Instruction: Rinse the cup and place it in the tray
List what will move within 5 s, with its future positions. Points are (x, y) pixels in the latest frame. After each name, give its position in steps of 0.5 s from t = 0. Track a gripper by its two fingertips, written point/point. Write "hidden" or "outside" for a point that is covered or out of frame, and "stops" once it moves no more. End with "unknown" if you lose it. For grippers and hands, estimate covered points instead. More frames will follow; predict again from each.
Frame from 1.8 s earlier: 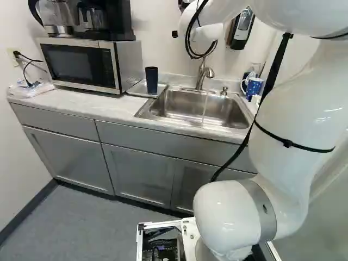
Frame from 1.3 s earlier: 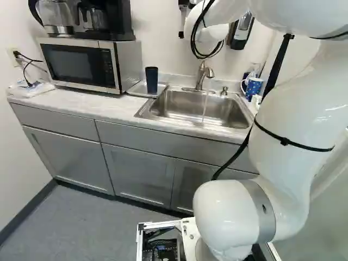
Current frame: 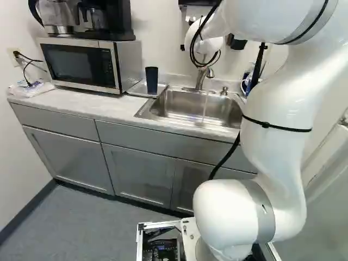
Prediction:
black robot gripper: (185, 48)/(211, 51) (185, 49)/(211, 51) (185, 49)/(210, 52) (184, 51)/(210, 54) (183, 54)/(210, 57) (182, 55)/(208, 58) (182, 56)/(209, 58) (182, 57)/(209, 59) (185, 58)/(212, 60) (190, 62)/(218, 63) (193, 73)/(220, 75)

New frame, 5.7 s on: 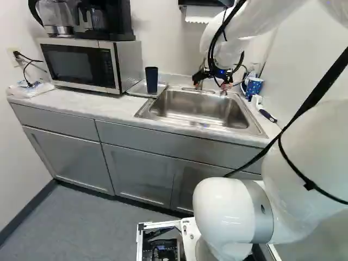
black robot gripper: (196, 89)/(223, 91) (196, 94)/(222, 96) (196, 94)/(222, 95) (196, 82)/(223, 84) (197, 68)/(223, 70) (196, 53)/(223, 55) (191, 46)/(217, 48) (187, 46)/(213, 49) (185, 50)/(210, 52) (184, 54)/(210, 56) (183, 55)/(210, 57)

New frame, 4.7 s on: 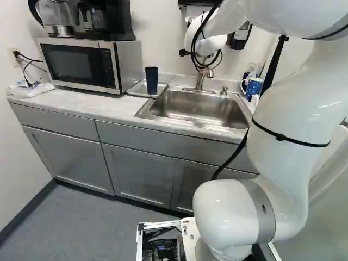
black robot gripper: (183, 55)/(210, 57) (183, 55)/(210, 57) (186, 54)/(213, 57) (191, 61)/(218, 63) (196, 67)/(224, 69) (197, 83)/(224, 85) (197, 90)/(223, 92) stops

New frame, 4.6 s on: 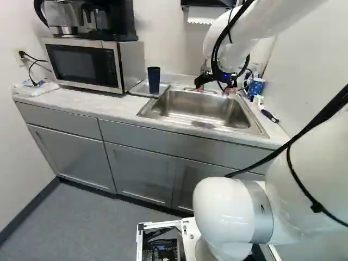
metal faucet handle: (204, 63) (207, 63) (209, 62) (211, 61) (211, 61) (208, 60) (206, 60) (196, 59) (185, 58) (178, 57) (178, 57)

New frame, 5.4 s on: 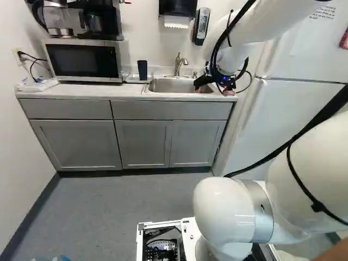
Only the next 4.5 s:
black robot gripper: (197, 92)/(223, 94) (194, 95)/(222, 96) (191, 99)/(221, 100) (187, 103)/(218, 104) (184, 108)/(215, 110) (181, 113)/(213, 115) (180, 116)/(211, 118) (178, 119)/(210, 122) stops

